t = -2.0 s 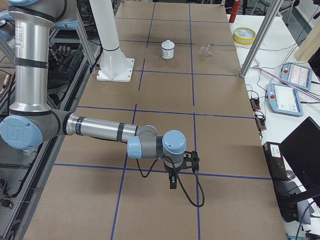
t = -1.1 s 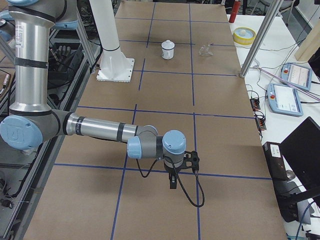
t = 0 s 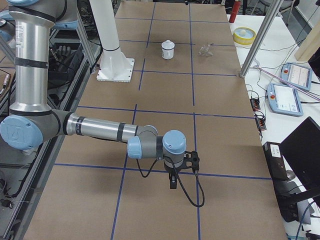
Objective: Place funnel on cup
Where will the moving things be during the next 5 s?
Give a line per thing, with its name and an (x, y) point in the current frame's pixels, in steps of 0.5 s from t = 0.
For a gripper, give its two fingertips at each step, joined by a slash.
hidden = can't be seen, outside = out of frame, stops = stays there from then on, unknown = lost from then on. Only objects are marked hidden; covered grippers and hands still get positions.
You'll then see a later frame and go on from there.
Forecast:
white lid with knob: (168, 44) (168, 44) (168, 44) (168, 44) (168, 44) (168, 44) (168, 38) (168, 32) (166, 37) (164, 41) (163, 43)
robot's left gripper: (189, 5)/(186, 9) (182, 23)/(181, 26) (174, 35)/(175, 40) (169, 41)/(170, 46) (168, 42)/(168, 47) (167, 43)/(168, 47) (167, 40)/(167, 42) (168, 30)/(167, 32) (166, 31)/(165, 33) (164, 39)/(164, 41) (163, 42)/(163, 44)

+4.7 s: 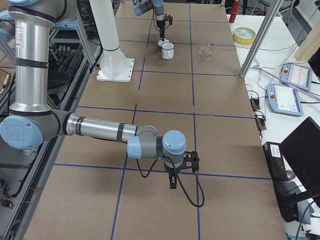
clear glass funnel: (206, 50) (206, 50) (206, 50) (206, 50) (206, 50) (206, 50) (206, 50) (206, 50) (206, 48) (200, 44) (189, 38)
robot's left gripper: (164, 42)/(163, 43) (163, 42)/(163, 45) (168, 35)/(167, 39) (180, 31)/(185, 32) (190, 41)/(197, 39) (197, 47)/(205, 44) (203, 47)/(212, 44) (205, 49)/(212, 47) (209, 49)/(210, 48) (210, 44)/(211, 44) (200, 34)/(201, 34)

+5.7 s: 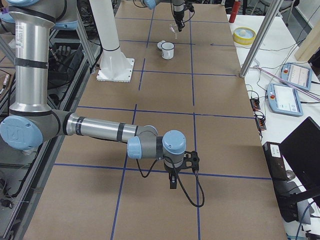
clear glass funnel: (174, 29) (171, 36) (169, 41) (168, 43) stops
robot's left gripper: (179, 33)/(180, 34) (173, 42)/(173, 43) (172, 48)/(172, 48) (170, 49)/(171, 50) (169, 44)/(171, 50) (180, 24)/(180, 30) (188, 4)/(186, 8) outside/(178, 3) outside/(171, 2) stops

